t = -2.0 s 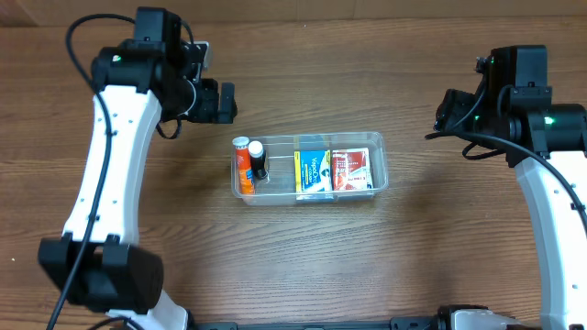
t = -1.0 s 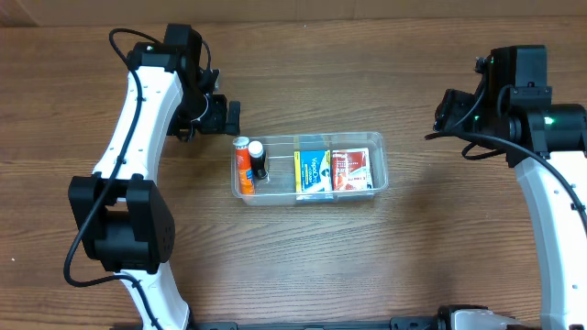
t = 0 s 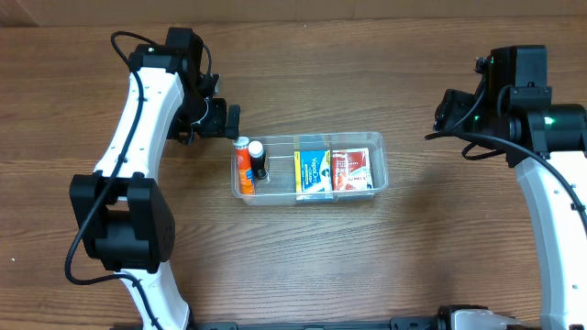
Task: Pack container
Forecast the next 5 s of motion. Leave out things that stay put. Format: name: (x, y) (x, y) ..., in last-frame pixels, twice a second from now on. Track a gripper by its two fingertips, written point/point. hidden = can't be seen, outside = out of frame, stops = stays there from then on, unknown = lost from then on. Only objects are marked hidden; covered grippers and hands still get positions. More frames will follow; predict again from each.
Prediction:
orange tube with white cap: (244, 166) (245, 170) (246, 175) (248, 180) (248, 175) stops
robot's left gripper: (194, 138)/(237, 137) (193, 145)/(237, 144) (192, 153)/(236, 150) (199, 168)/(242, 162) (197, 181)/(241, 174) (205, 169)/(248, 162) (206, 136)/(248, 132) (140, 90)/(200, 88) (130, 110)/(189, 106) (125, 187)/(184, 181) (137, 238)/(187, 219)
robot's right gripper: (438, 115)/(471, 123) (438, 115)/(471, 123) (438, 115)/(471, 123) (438, 115)/(471, 123) (438, 113)/(472, 122) (438, 113)/(472, 122) (431, 102)/(480, 113) (426, 83)/(477, 86) (422, 114)/(472, 116) (442, 161)/(497, 166) (440, 199)/(494, 204)

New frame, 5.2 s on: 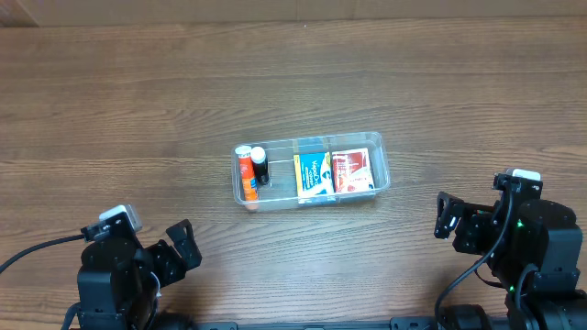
robot's left gripper: (139, 244)/(187, 223) (139, 245)/(187, 224) (140, 245)/(187, 224) (140, 245)/(187, 224) (140, 245)/(187, 224) (140, 245)/(187, 224) (136, 255)/(183, 234) (134, 218)/(179, 202) (139, 198)/(190, 192) stops
robot's right gripper: (440, 199)/(494, 204) (442, 199)/(496, 204) (423, 181)/(472, 177) (414, 187)/(463, 177) (409, 192)/(457, 182) stops

